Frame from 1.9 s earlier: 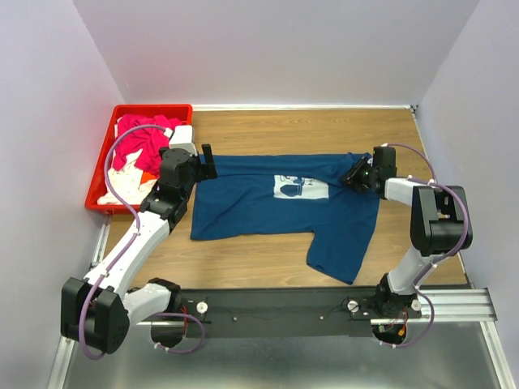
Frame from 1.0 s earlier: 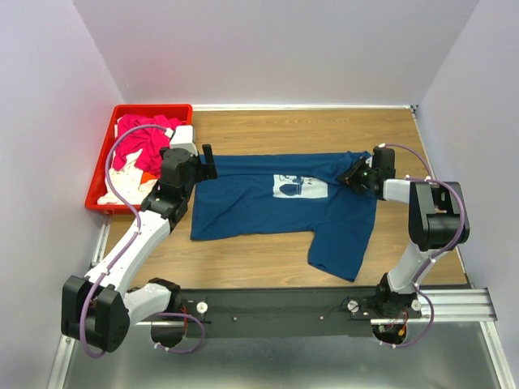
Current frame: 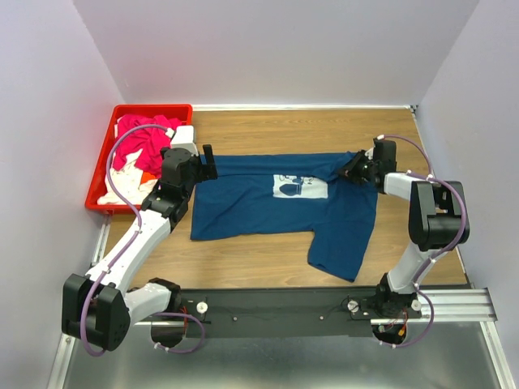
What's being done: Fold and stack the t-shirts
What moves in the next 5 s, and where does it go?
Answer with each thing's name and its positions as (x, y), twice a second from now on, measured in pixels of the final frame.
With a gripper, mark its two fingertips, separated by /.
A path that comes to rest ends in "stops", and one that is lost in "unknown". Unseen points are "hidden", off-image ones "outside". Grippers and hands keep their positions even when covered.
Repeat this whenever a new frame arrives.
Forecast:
robot's right gripper: (336, 172)/(337, 173) (336, 174)/(336, 174) (336, 186)/(336, 186) (324, 198)/(325, 199) (348, 187)/(352, 190) (364, 198)/(367, 200) (360, 194)/(364, 197) (360, 199)/(360, 199) (361, 199)/(361, 199) (357, 212)/(357, 212) (351, 204)/(351, 204)

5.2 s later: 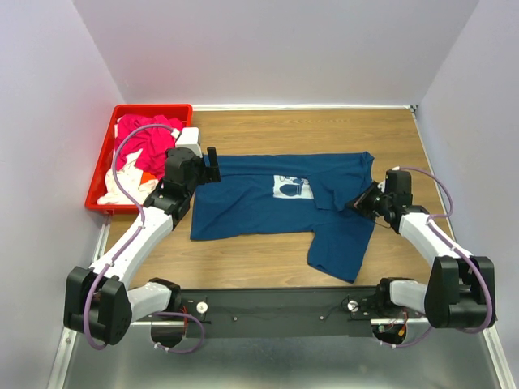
robot's left gripper: (191, 164)/(217, 164) (192, 164)/(217, 164) (192, 164)/(217, 164) (192, 164)/(217, 164) (192, 165)/(217, 165) (192, 165)/(218, 165) (192, 165)/(218, 165) (193, 166)/(218, 166) (205, 157)/(222, 155) (203, 171)/(218, 167) (206, 166)/(220, 163)
robot's right gripper: (346, 204)/(346, 204) (342, 210)/(342, 210) (339, 190)/(349, 195) (317, 200)/(323, 200) (313, 204)/(318, 203) (318, 201)/(318, 201) (310, 197)/(310, 197) (300, 201)/(307, 201) (345, 154)/(351, 157) (369, 163)/(374, 167) (370, 158)/(374, 161)

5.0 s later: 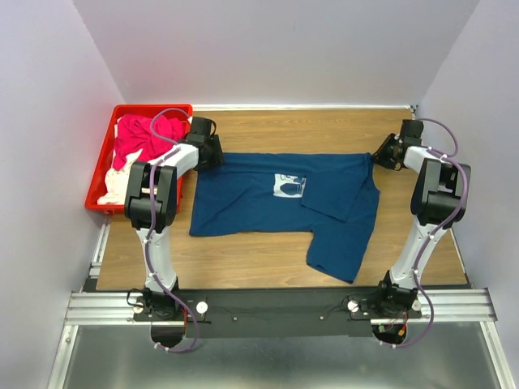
blue t-shirt with white print: (292, 202) (292, 202) (295, 198) (299, 190) (303, 181) (303, 180) (304, 181) (307, 184) stops
robot's left gripper: (206, 166)/(220, 163) (206, 167)/(221, 163) (206, 167)/(220, 163) (215, 155)/(227, 151) (205, 141)/(223, 136) (203, 197)/(219, 195) (205, 204)/(218, 201) (203, 209)/(213, 206) (214, 202)/(221, 201) (217, 203)/(220, 202) (213, 204)/(214, 204)
robot's right gripper: (370, 158)/(374, 161) (362, 157)/(366, 159) (370, 160)/(370, 160) (375, 145)/(375, 145) (376, 136)/(384, 141) (316, 173)/(325, 174) (310, 202)/(317, 204) (318, 208)/(326, 209) stops

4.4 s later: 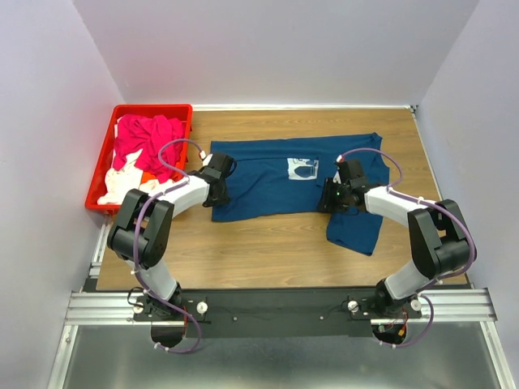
robot's left gripper: (217, 203)/(222, 202) (215, 204)/(216, 204) (213, 206)/(214, 206) (200, 208)/(220, 203) (207, 225)/(225, 221) (209, 224)/(223, 221) (215, 218)/(215, 218) (208, 214)/(208, 214) (208, 214)/(208, 214) (206, 211)/(206, 211) (204, 174)/(204, 174)
robot's right gripper: (319, 208)/(326, 209) (319, 208)/(326, 209) (319, 208)/(326, 209) (322, 211)/(331, 212) (330, 204)/(340, 206) (335, 204)/(345, 206) (364, 197)/(376, 201) (384, 198)/(392, 205) (378, 200)/(384, 206) (382, 208)/(382, 208) (384, 182)/(384, 182)

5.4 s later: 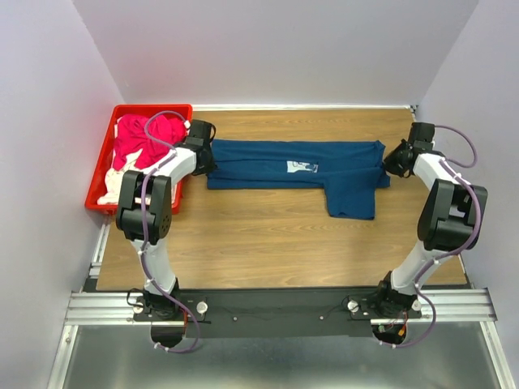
blue t-shirt with white print: (303, 169) (303, 169) (303, 169) (303, 169) (303, 168) (302, 168) (298, 165) (298, 165) (298, 165) (298, 165) (293, 175)
robot's left gripper: (208, 171)/(208, 171) (209, 168)/(209, 168) (199, 167)/(216, 163) (202, 146)/(226, 142) (182, 159)/(208, 154) (183, 160)/(208, 155) (187, 163)/(212, 159) (196, 168)/(220, 166) (205, 171)/(228, 170) (221, 174)/(242, 172) (214, 190)/(234, 187)
robot's right gripper: (382, 167)/(382, 167) (381, 176)/(381, 176) (382, 166)/(391, 174) (351, 193)/(364, 199) (345, 210)/(356, 213) (351, 202)/(351, 202) (343, 149)/(343, 149) (348, 134)/(350, 134) (352, 139)/(362, 143) (375, 172)/(381, 179) (380, 176)/(384, 183)

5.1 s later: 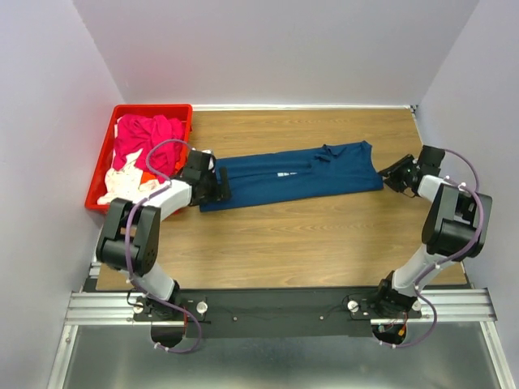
robot's left gripper: (208, 200)/(230, 196) (197, 176)/(221, 174) (192, 173)/(216, 171) (190, 173)/(215, 171) (190, 174)/(215, 172) (192, 174)/(216, 173) (242, 146)/(264, 148) (307, 145)/(322, 148) (317, 162)/(327, 164) (314, 166)/(319, 167) (314, 167)/(319, 168)
robot's right gripper: (379, 173)/(383, 180) (336, 150)/(341, 156) (327, 156)/(331, 163) (323, 154)/(323, 154) (325, 157)/(325, 157) (322, 170)/(325, 174) (352, 145)/(355, 148) (342, 156)/(344, 159) (339, 158)/(342, 161) (338, 157)/(340, 160) (340, 157)/(340, 157)

